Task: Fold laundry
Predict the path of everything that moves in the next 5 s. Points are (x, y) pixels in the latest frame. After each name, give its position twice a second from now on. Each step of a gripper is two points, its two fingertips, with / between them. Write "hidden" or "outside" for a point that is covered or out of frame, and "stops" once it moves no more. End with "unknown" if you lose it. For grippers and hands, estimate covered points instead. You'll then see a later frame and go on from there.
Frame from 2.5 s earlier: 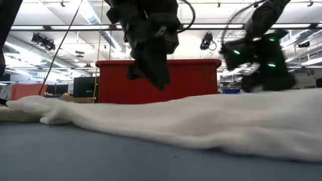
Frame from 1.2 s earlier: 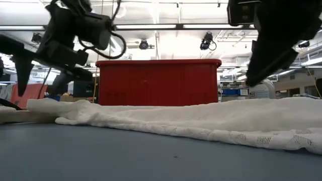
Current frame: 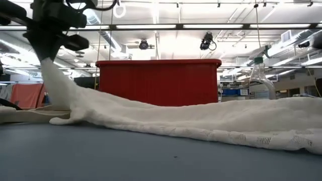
white lace cloth: (199, 117) (200, 110) (201, 103) (204, 102) (210, 109) (211, 110) (216, 108) (216, 110) (213, 111) stops
robot's left gripper: (45, 69)/(44, 69) (2, 56)/(2, 56) (55, 49)/(55, 49) (100, 87)/(100, 87) (102, 90)/(101, 89) (118, 82)/(116, 79) (116, 96)/(115, 94) (129, 105)/(130, 104) (97, 118)/(98, 118) (87, 94)/(88, 94) (97, 60)/(99, 58)
robot's right gripper: outside outside outside (284, 84)/(284, 84) (267, 67)/(277, 72) (241, 102)/(248, 105) outside (236, 85)/(243, 87) (234, 105)/(239, 106) (221, 100)/(221, 100) (258, 111)/(258, 111)

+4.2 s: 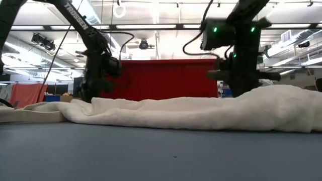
white lace cloth: (211, 112) (211, 112) (206, 112) (193, 112) (179, 112) (172, 112) (175, 112) stops
robot's left gripper: (86, 112)/(86, 112) (89, 76)/(91, 75) (104, 56)/(106, 54) (106, 55)/(108, 52) (123, 82)/(125, 80) (121, 101)/(123, 100) (81, 106)/(81, 104) (114, 78)/(114, 76) (137, 102)/(133, 103) (128, 109)/(127, 109) (127, 97)/(127, 97)
robot's right gripper: (238, 109)/(241, 108) (223, 87)/(223, 88) (263, 123)/(263, 123) (255, 101)/(256, 101) (265, 109)/(265, 109) (275, 114)/(275, 114) outside (280, 79)/(279, 81) (275, 86)/(270, 88) (273, 88)/(269, 90) (286, 91)/(277, 92)

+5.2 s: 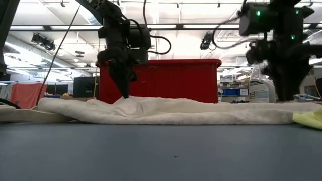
white lace cloth: (176, 112) (176, 112) (194, 107) (185, 110) (185, 110) (174, 113) (163, 112) (159, 112) stops
robot's left gripper: (126, 98)/(126, 98) (124, 99)/(124, 99) (112, 98)/(112, 98) (108, 98)/(108, 98) (128, 92)/(129, 89) (106, 126)/(108, 123) (98, 105)/(99, 103) (127, 94)/(129, 93) (137, 112)/(139, 109) (136, 116)/(136, 116) (140, 93)/(140, 93)
robot's right gripper: (289, 100)/(283, 101) (301, 115)/(300, 115) (260, 86)/(260, 86) (249, 88)/(253, 89) (228, 94)/(230, 95) (270, 120)/(271, 121) (271, 85)/(272, 87) (235, 88)/(241, 91) (231, 94)/(237, 97) (236, 97)/(240, 97) (239, 119)/(240, 118)

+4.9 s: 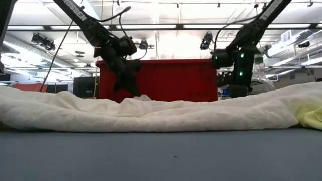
white lace cloth: (159, 112) (166, 107) (172, 101) (175, 105) (177, 109) (189, 110) (204, 110) (218, 110) (219, 111) (221, 119) (221, 122)
robot's left gripper: (140, 96)/(140, 96) (135, 68)/(135, 68) (124, 51)/(124, 51) (105, 91)/(105, 91) (104, 75)/(105, 74) (127, 106)/(127, 106) (126, 123)/(126, 123) (126, 92)/(126, 92) (137, 54)/(137, 53) (96, 65)/(94, 64) (77, 47)/(19, 33)
robot's right gripper: (236, 115)/(238, 113) (230, 87)/(230, 87) (250, 85)/(250, 85) (274, 107)/(276, 107) (252, 84)/(257, 86) (283, 118)/(287, 118) (259, 118)/(263, 122) (224, 79)/(226, 90) (247, 111)/(248, 113) outside outside

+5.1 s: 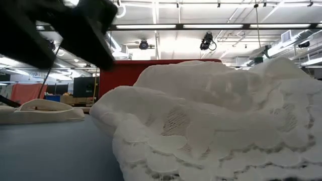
white lace cloth: (221, 122) (229, 118) (226, 121) (179, 79) (154, 98) (152, 100) (152, 101) (153, 105) stops
robot's left gripper: (114, 68)/(60, 70) (176, 121)/(155, 152) (156, 146)/(150, 152) (124, 5)/(122, 1) (114, 104)/(116, 103) (110, 90)/(119, 81) (98, 82)/(105, 75) (104, 42)/(109, 27) (112, 65)/(116, 46) (44, 85)/(50, 60) (63, 130)/(78, 113)
robot's right gripper: outside (321, 99)/(254, 93) outside/(291, 145) outside (190, 83)/(190, 86) (183, 73)/(188, 87) (192, 40)/(189, 54) (153, 86)/(157, 93) (161, 85)/(165, 91) (219, 39)/(220, 53) (237, 85)/(237, 101)

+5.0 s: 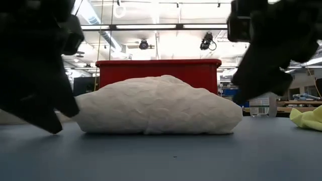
white lace cloth: (154, 107) (154, 108) (160, 110) (137, 106) (133, 108) (135, 103) (145, 78) (154, 82) (159, 97) (160, 100) (159, 104)
robot's left gripper: (63, 130)/(78, 113) (93, 122)/(97, 118) (59, 133)/(59, 133) (24, 65)/(9, 40) outside (85, 89)/(19, 82) (82, 149)/(68, 157) (107, 32)/(107, 30) (131, 95)/(132, 94) (137, 63)/(142, 55) (131, 93)/(134, 88)
robot's right gripper: (237, 85)/(237, 101) (228, 122)/(229, 127) (277, 127)/(277, 127) (317, 46)/(278, 65) outside/(253, 74) (286, 118)/(228, 105) (259, 145)/(248, 143) (205, 27)/(205, 29) (198, 95)/(199, 96) (189, 67)/(194, 80) (176, 76)/(181, 87)

